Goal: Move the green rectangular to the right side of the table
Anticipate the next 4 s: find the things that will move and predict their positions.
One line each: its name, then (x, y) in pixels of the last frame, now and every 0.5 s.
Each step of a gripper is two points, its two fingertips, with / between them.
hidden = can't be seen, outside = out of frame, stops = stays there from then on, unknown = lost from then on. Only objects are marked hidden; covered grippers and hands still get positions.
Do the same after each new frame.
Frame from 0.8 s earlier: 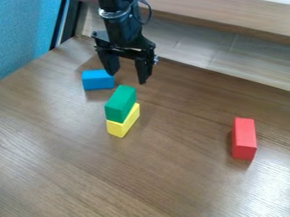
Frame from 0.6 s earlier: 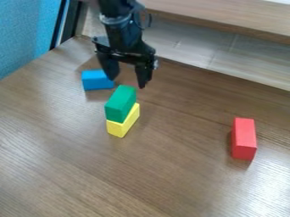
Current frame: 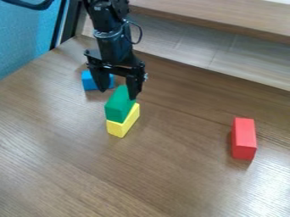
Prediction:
green rectangular block: (121, 104) (123, 104) (136, 103) (149, 103) (167, 115) (184, 135) (193, 146) (188, 144) (186, 143)
black robot gripper: (103, 92)/(132, 100) (105, 98)/(134, 106) (121, 101)/(147, 109) (137, 103)/(161, 112) (155, 117)/(178, 126) (172, 137)/(195, 146) (179, 147)/(203, 158) (171, 146)/(198, 159) (166, 145)/(194, 159)

